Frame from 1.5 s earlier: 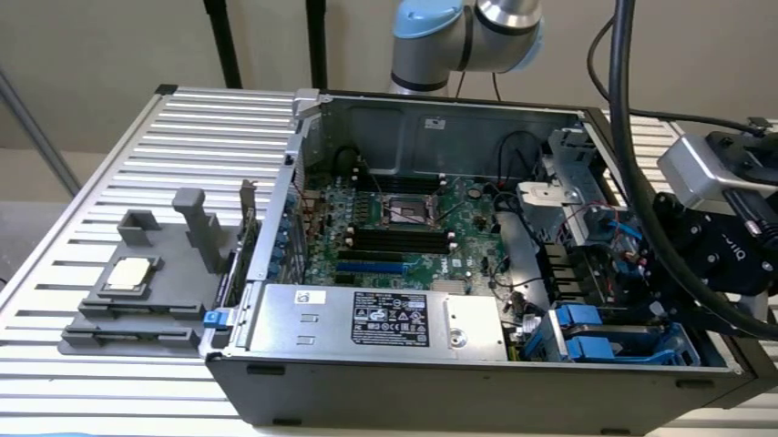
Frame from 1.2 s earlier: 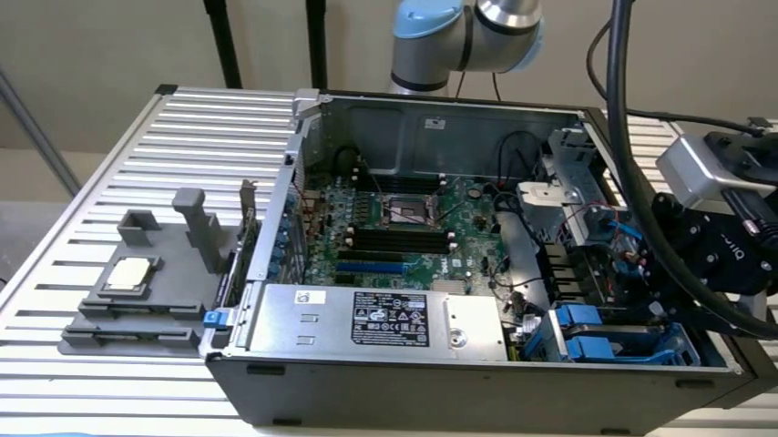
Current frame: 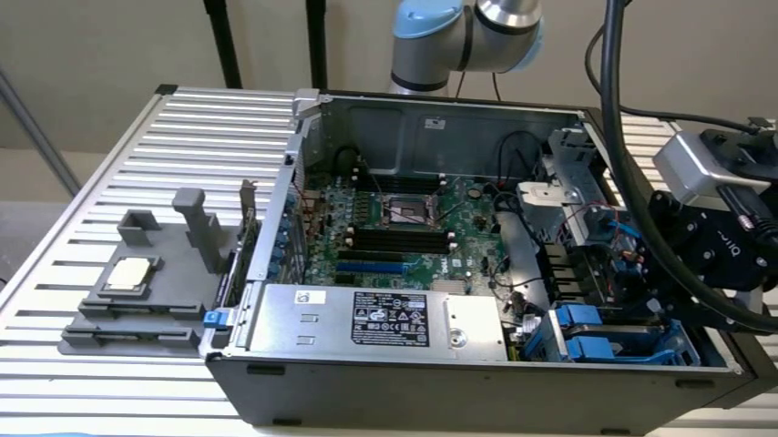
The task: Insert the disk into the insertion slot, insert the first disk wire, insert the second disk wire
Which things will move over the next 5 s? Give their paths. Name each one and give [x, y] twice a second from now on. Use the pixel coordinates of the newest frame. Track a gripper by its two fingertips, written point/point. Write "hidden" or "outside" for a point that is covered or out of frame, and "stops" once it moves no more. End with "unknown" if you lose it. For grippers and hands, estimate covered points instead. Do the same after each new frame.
multicoloured power cable with black connector: [628, 280] [628, 280] [628, 280] [628, 281] [628, 282] [628, 283] [629, 283] [633, 281] [639, 279] stops
gripper: [631, 302]/[634, 308] [632, 302]/[635, 309] [632, 303]/[635, 310] [631, 304]/[634, 311] [630, 305]/[633, 312] [629, 306]/[632, 313] [628, 307]/[631, 314] [634, 296]/[641, 311] [646, 283]/[654, 299] [661, 268]/[669, 284] [658, 262]/[666, 278]

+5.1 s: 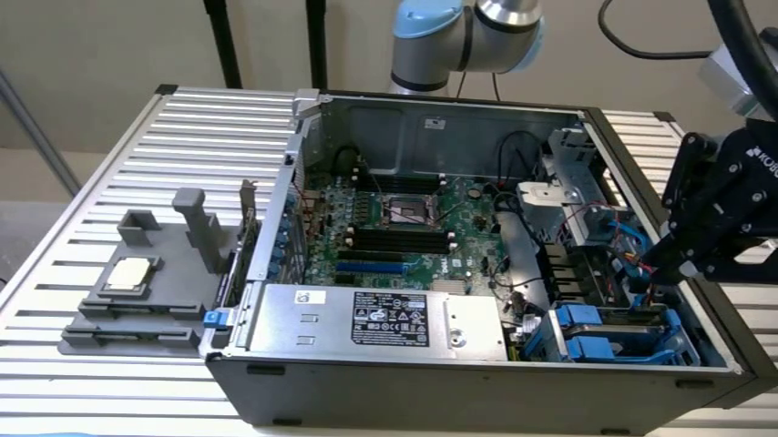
gripper: [655, 262]/[663, 278] [638, 262]/[646, 278] [632, 260]/[640, 276] [631, 262]/[639, 278] [629, 268]/[636, 284] [626, 271]/[633, 286] [624, 271]/[631, 286] [622, 273]/[629, 288] [623, 279]/[626, 285] [622, 280]/[625, 287] [618, 283]/[621, 290]

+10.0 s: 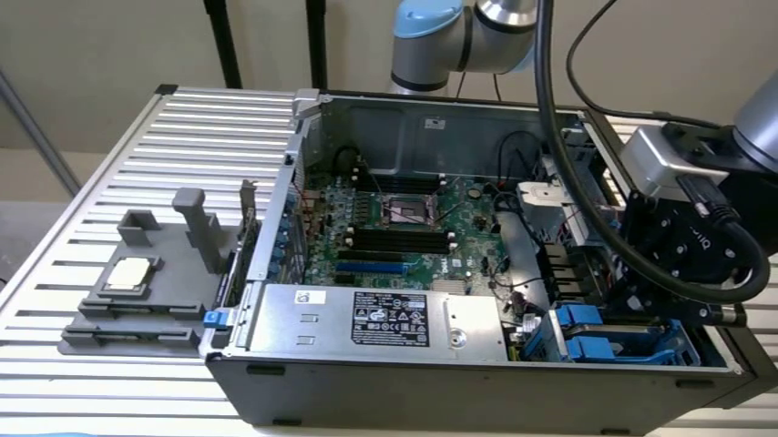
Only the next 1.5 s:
gripper: [614, 302]/[617, 308] [613, 304]/[615, 310] [616, 294]/[622, 308] [601, 290]/[607, 304]

